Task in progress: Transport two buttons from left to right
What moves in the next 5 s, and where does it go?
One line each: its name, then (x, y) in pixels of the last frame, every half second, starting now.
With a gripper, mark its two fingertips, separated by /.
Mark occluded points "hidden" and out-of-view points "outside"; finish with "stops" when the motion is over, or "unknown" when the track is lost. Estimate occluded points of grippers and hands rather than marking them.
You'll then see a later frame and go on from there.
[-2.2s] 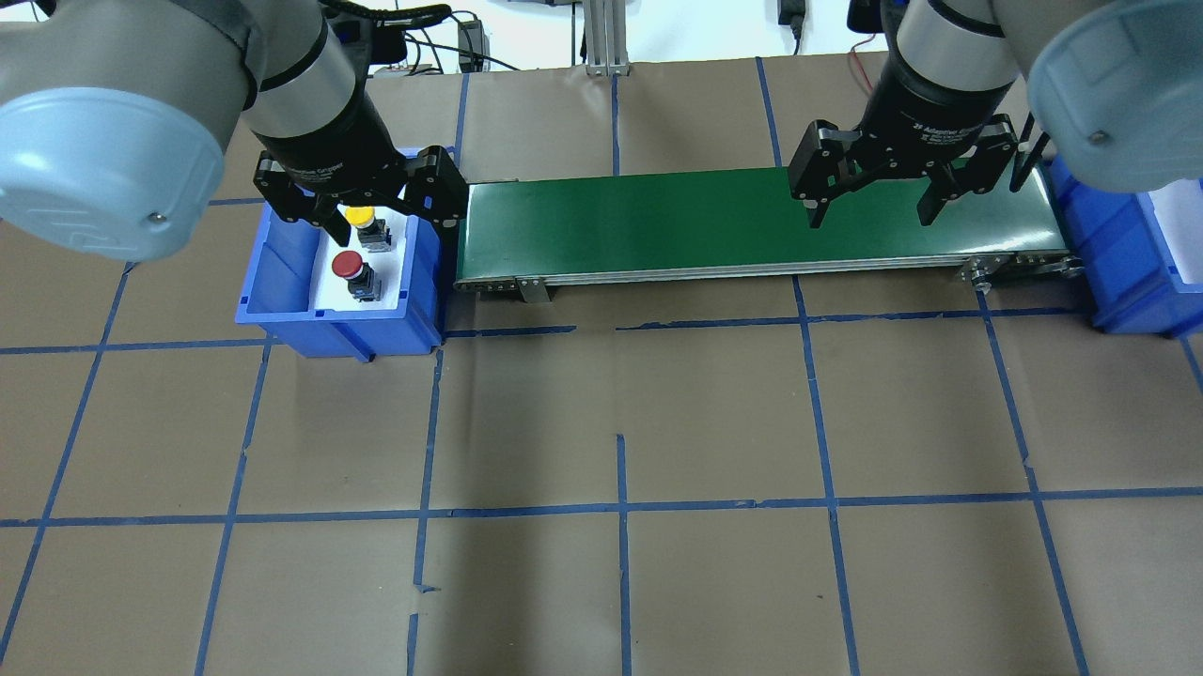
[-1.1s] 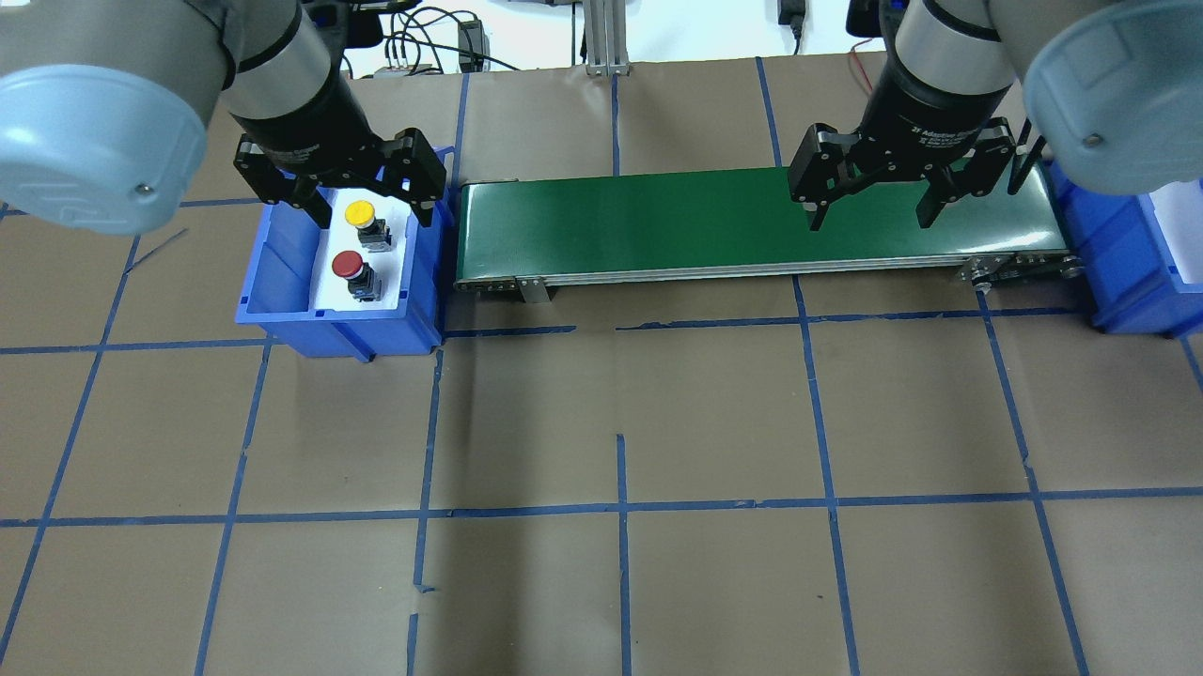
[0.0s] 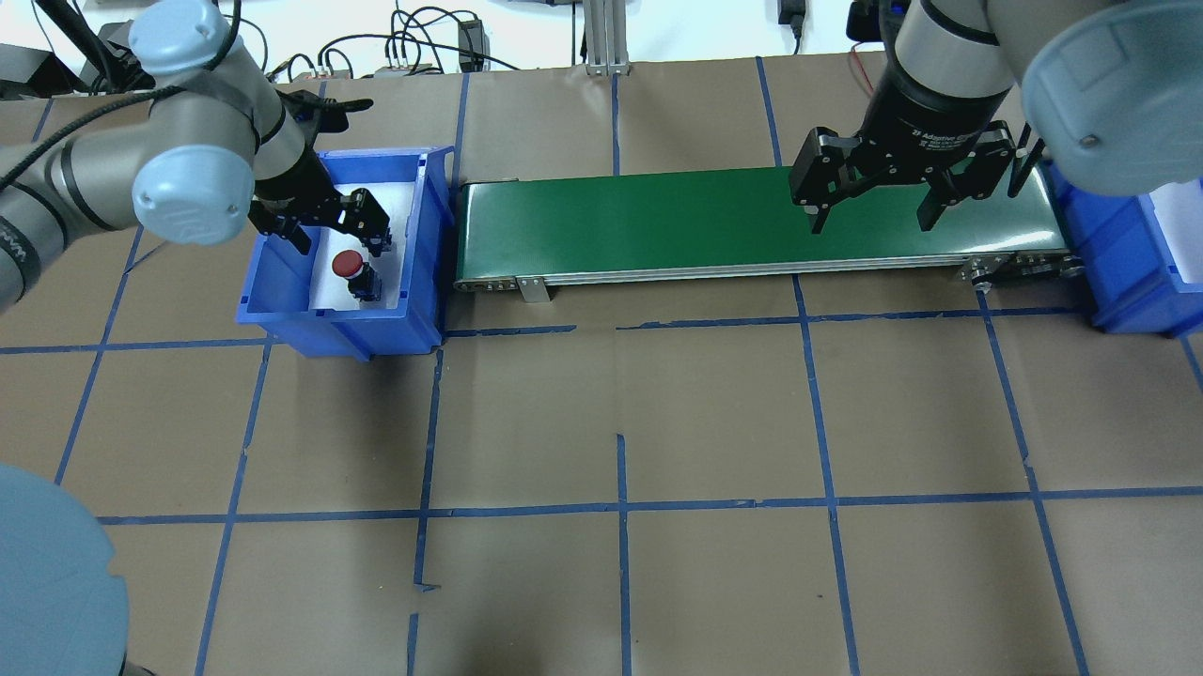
red push button: (355, 276) (352, 275) (348, 275) (342, 262) (341, 209) (412, 160) (477, 189) (486, 216) (498, 218) (511, 217) (524, 216)
robot's left gripper: (308, 248)/(373, 250) (307, 265)/(367, 267) (317, 268)/(361, 269) (319, 259)/(348, 259) (304, 195)/(337, 194) (396, 146)/(430, 145) (453, 183)/(484, 182) (461, 211)/(492, 212) (460, 207)/(512, 208) (415, 177)/(479, 176) (318, 195)/(387, 193)

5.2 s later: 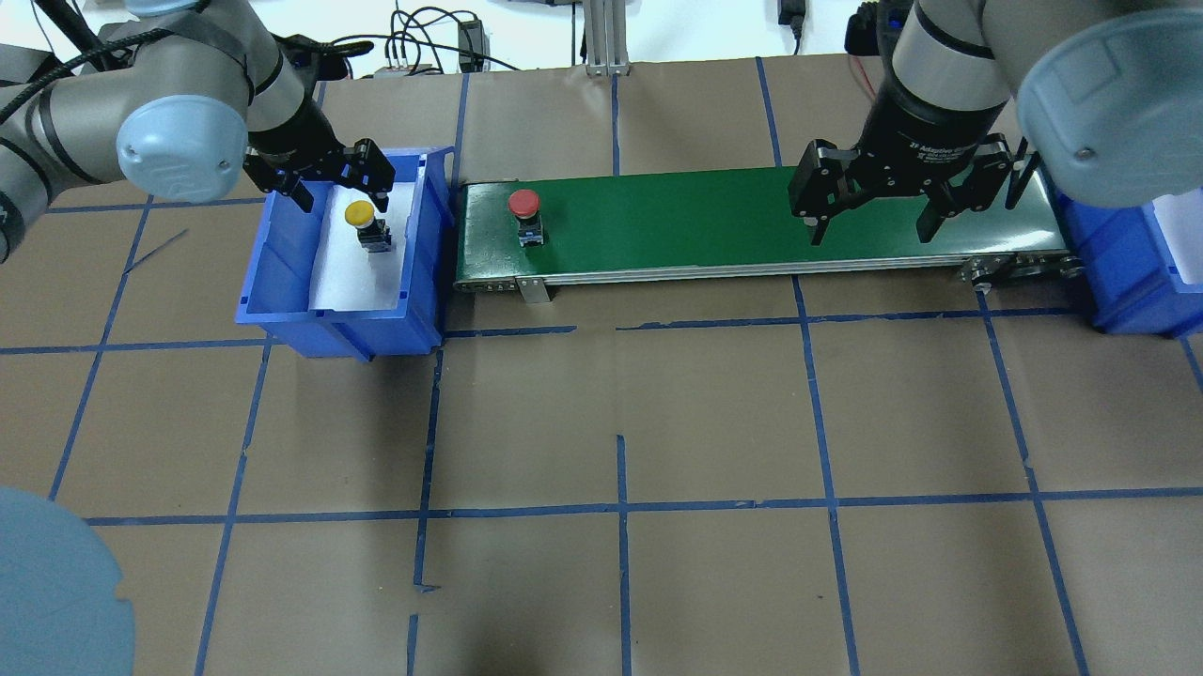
red push button: (528, 216) (539, 216) (549, 216) (556, 216) (567, 215) (582, 214) (594, 214) (604, 212) (614, 212) (626, 212) (638, 212)
yellow push button: (368, 227) (368, 227) (368, 227) (368, 227) (363, 219) (337, 187) (323, 180) (408, 170) (463, 180) (472, 203) (475, 208)
robot's left gripper: (312, 204)/(381, 203) (331, 209)/(391, 208) (335, 211)/(394, 210) (338, 217)/(384, 216) (341, 209)/(369, 209) (311, 175)/(342, 175) (300, 170)/(333, 169) (381, 160)/(414, 158) (448, 174)/(480, 173) (452, 195)/(483, 194) (455, 203)/(485, 202)

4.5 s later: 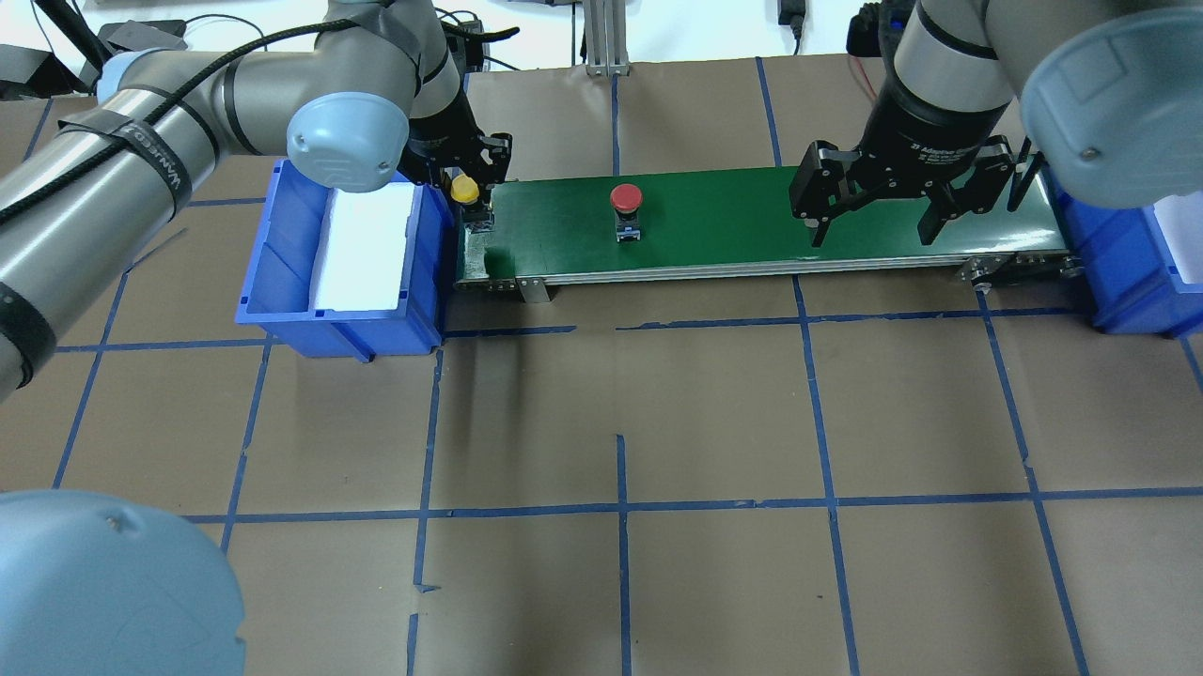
red push button: (626, 212) (638, 212) (648, 211) (659, 210) (669, 210) (680, 210) (691, 209) (700, 208) (709, 208) (720, 207) (729, 207)
yellow push button: (472, 203) (475, 208) (477, 209) (479, 208) (483, 215) (492, 217) (503, 215) (512, 214) (523, 214) (533, 213) (541, 212)
robot's left gripper: (452, 195)/(483, 194) (455, 203)/(485, 202) (456, 201)/(486, 200) (457, 199)/(488, 198) (461, 206)/(490, 205) (448, 199)/(502, 198) (399, 181)/(479, 179) (330, 247)/(423, 247) (310, 278)/(404, 277) (306, 276)/(403, 267) (301, 276)/(398, 263)

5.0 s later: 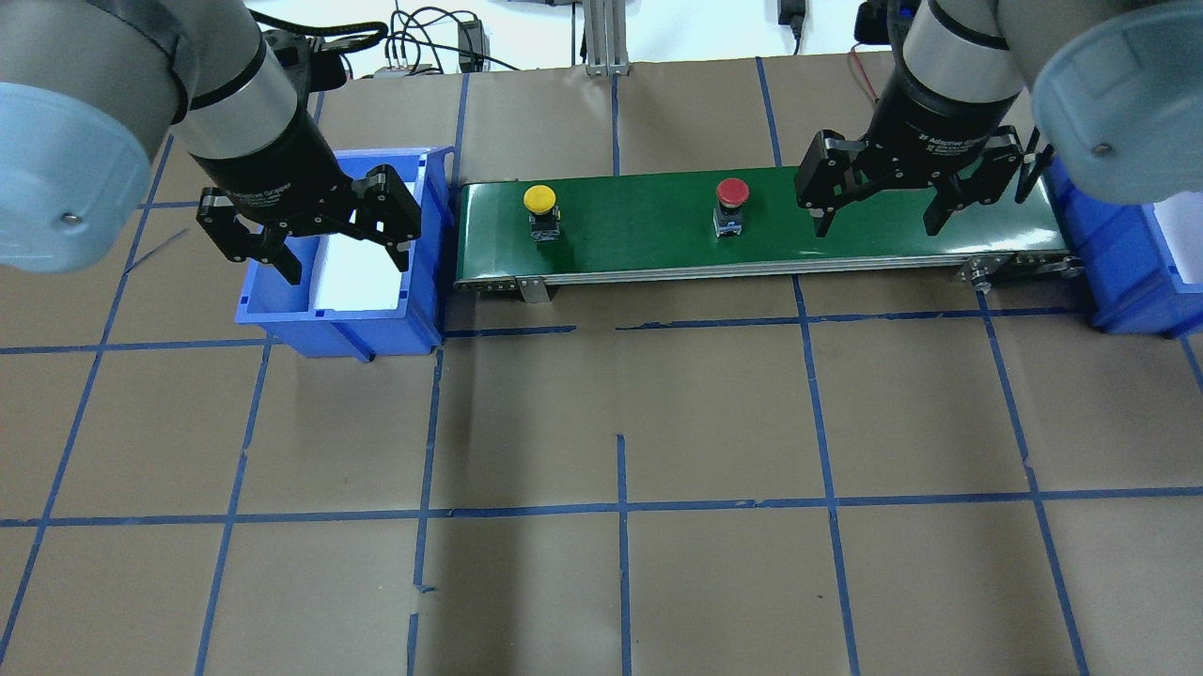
red push button: (729, 207) (743, 207) (754, 206) (763, 205) (773, 205) (783, 205) (795, 205) (801, 205) (816, 203) (827, 203) (837, 202)
yellow push button: (541, 212) (553, 212) (566, 212) (575, 211) (585, 210) (595, 210) (607, 210) (613, 210) (626, 208) (637, 208) (647, 208)
robot's left gripper: (299, 276)/(397, 264) (287, 283)/(387, 271) (251, 271)/(356, 263) (254, 282)/(359, 273) (257, 286)/(361, 277) stops
robot's right gripper: (823, 228)/(924, 227) (821, 224)/(923, 224) (822, 224)/(924, 223) (822, 225)/(922, 225) (822, 227)/(922, 226) (823, 226)/(924, 226) (867, 206)/(964, 205) (943, 169)/(1028, 162) (926, 160)/(1000, 152) (913, 188)/(982, 178) (910, 186)/(979, 176)

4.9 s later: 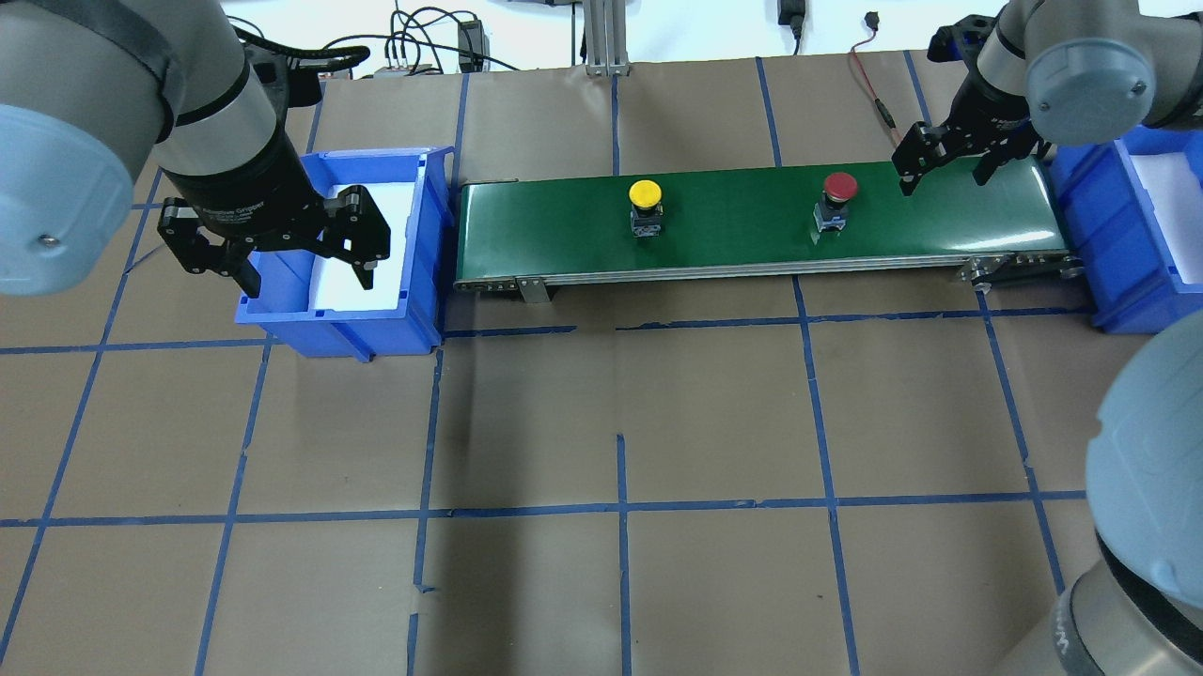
red push button: (835, 203) (847, 201) (856, 201) (867, 200) (879, 201) (884, 199) (895, 196) (1013, 180) (1171, 158) hidden (1195, 234)
yellow push button: (645, 208) (657, 207) (667, 207) (678, 207) (689, 205) (695, 205) (708, 205) (720, 204) (729, 203) (739, 203) (748, 203)
robot's right gripper: (910, 187)/(978, 178) (914, 164)/(986, 156) (885, 162)/(956, 156) (874, 167)/(945, 160) (869, 174)/(938, 166) (864, 185)/(932, 178) (880, 188)/(913, 185) (941, 154)/(973, 149) (1169, 127)/outside outside (1194, 222)/outside

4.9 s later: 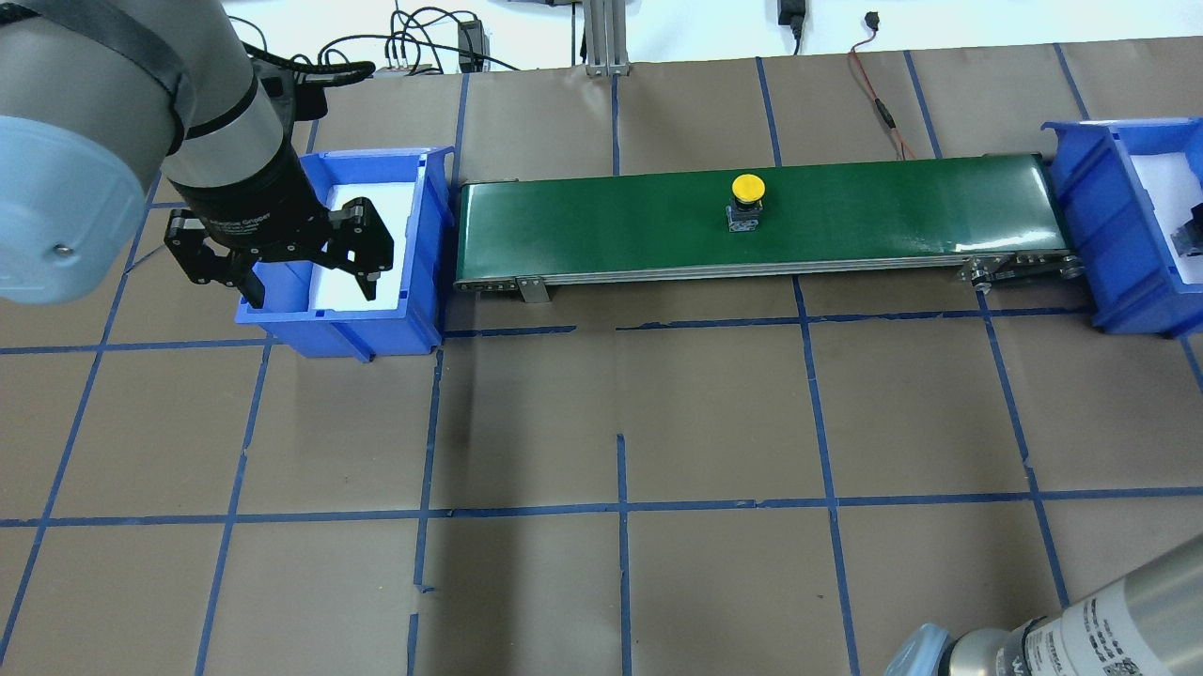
yellow push button: (746, 203) (757, 202) (768, 201) (780, 201) (789, 200) (798, 199) (809, 199) (820, 199) (829, 198) (838, 197) (849, 197)
robot's right gripper: (1199, 217)/outside (1178, 240)/outside (1201, 240)/outside outside (1063, 149)/(1152, 141) (930, 194)/(1004, 188) (916, 217)/(988, 212) (916, 217)/(988, 212) (914, 211)/(987, 205) (908, 205)/(982, 198) (907, 187)/(980, 182)

